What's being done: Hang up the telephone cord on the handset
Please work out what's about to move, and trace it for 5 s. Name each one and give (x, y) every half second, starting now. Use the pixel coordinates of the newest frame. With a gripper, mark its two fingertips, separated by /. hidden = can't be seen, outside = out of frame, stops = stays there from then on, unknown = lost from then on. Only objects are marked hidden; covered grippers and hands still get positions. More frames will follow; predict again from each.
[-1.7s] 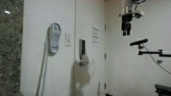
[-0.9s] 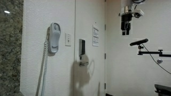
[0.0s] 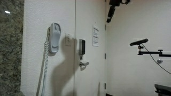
gripper: (109, 22)/(108, 23) (98, 19)/(96, 19) (96, 21)/(95, 22) (94, 23)/(94, 25) (82, 26)/(83, 29) (71, 32)/(71, 33) (65, 36)/(63, 34) (63, 37)/(60, 33) (61, 40)/(58, 35) (61, 40)/(58, 35) (56, 36)/(53, 33)

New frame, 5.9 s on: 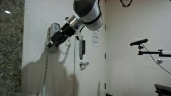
gripper: (56, 46)/(50, 47) (57, 56)/(49, 57) (56, 56)/(49, 57) (53, 64)/(46, 68) (52, 67)/(44, 72) (52, 67)/(43, 73) (52, 67)/(43, 73) (55, 67)/(46, 74) (53, 69)/(43, 77) (52, 70)/(42, 77) (49, 70)/(42, 76)

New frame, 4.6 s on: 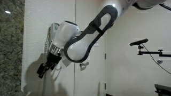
grey coiled telephone cord: (46, 65) (45, 65) (43, 65) (39, 65) (42, 62) (48, 60) (55, 57) (58, 55) (59, 53) (64, 53) (64, 53)
gripper: (51, 69)/(41, 77) (48, 71)/(42, 76) (43, 73)/(41, 74) (37, 60)/(35, 61) (40, 45)/(38, 47) (50, 36)/(48, 38) (58, 35)/(56, 37) (54, 34)/(52, 35) (60, 29)/(58, 30) (72, 25)/(71, 26) (72, 26)/(71, 27)

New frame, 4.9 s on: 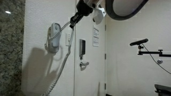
grey coiled telephone cord: (64, 53) (64, 51) (63, 50) (61, 48) (59, 46) (57, 43) (57, 43) (56, 43) (54, 43) (52, 44) (50, 44)
gripper: (72, 25)/(71, 26) (72, 23)/(71, 23) (74, 17)/(72, 17) (73, 17)/(72, 17) (67, 11)/(66, 11) (67, 6)/(65, 6) (68, 6)/(66, 6) (66, 6)/(64, 6) (60, 2)/(58, 2) (57, 4)/(55, 3) (55, 8)/(53, 7)

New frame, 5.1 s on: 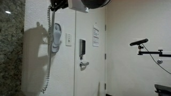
grey coiled telephone cord: (50, 45) (51, 46) (52, 48) (52, 48) (51, 49) (53, 49) (54, 49) (54, 49) (54, 50) stops
gripper: (54, 9)/(52, 9) (51, 16)/(49, 16) (57, 15)/(55, 15) (57, 16)/(55, 16) (55, 16)/(53, 16) (58, 18)/(56, 18) (60, 17)/(58, 17) (60, 17)/(58, 17) (60, 19)/(59, 19) (61, 22)/(60, 22) (59, 21)/(57, 21)

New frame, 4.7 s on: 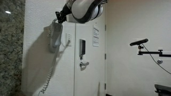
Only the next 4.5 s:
grey coiled telephone cord: (55, 51) (55, 50) (55, 50) (55, 50) (55, 51) (56, 52) (54, 52) (46, 59) (52, 61) (46, 63)
gripper: (61, 22)/(59, 22) (57, 21)/(55, 20) (55, 21)/(53, 21) (55, 22)/(53, 21) (60, 25)/(55, 24) (65, 26)/(55, 24) (67, 24)/(57, 22) (72, 31)/(63, 29) (74, 33)/(64, 31) (61, 32)/(55, 30)

